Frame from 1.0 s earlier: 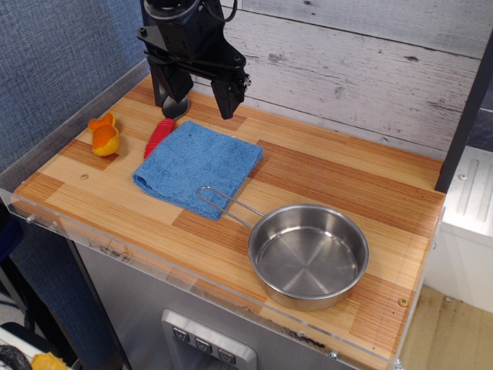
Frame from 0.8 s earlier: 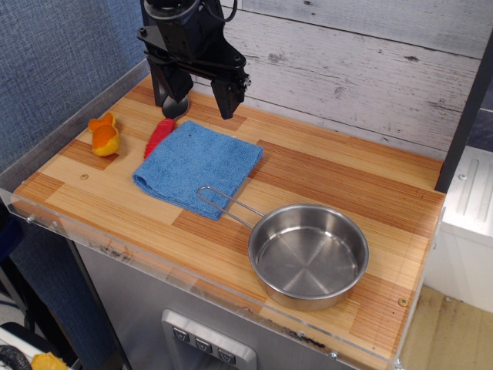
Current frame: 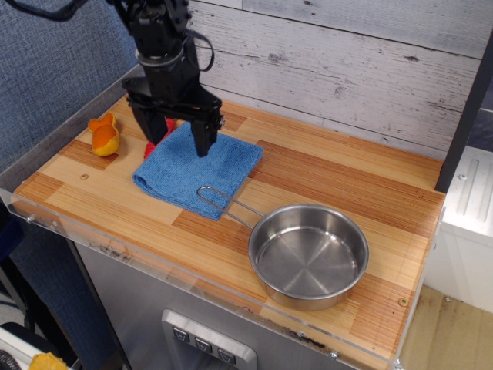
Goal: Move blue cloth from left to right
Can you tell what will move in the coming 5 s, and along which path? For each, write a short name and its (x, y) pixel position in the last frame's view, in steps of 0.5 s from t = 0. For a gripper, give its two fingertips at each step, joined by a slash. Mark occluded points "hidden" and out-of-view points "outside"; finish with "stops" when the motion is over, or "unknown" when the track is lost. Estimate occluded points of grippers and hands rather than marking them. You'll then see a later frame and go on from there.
blue cloth: (199, 168) (210, 167) (213, 166) (224, 156) (257, 136) (307, 149) (339, 175) (370, 201) (374, 215) (354, 214) (354, 214)
steel saucepan: (305, 254) (305, 254) (305, 254) (305, 254) (305, 254) (305, 254) (305, 254) (305, 254) (304, 255) (290, 262) (290, 262)
black robot gripper: (155, 143)/(202, 156) (169, 158)/(213, 171) (173, 160)/(216, 173) (185, 149)/(228, 162) (218, 128)/(260, 141) (275, 135)/(314, 155) (302, 156)/(341, 180) (328, 177)/(368, 205) (328, 190)/(371, 219) (298, 183)/(346, 206) (296, 159)/(348, 180)

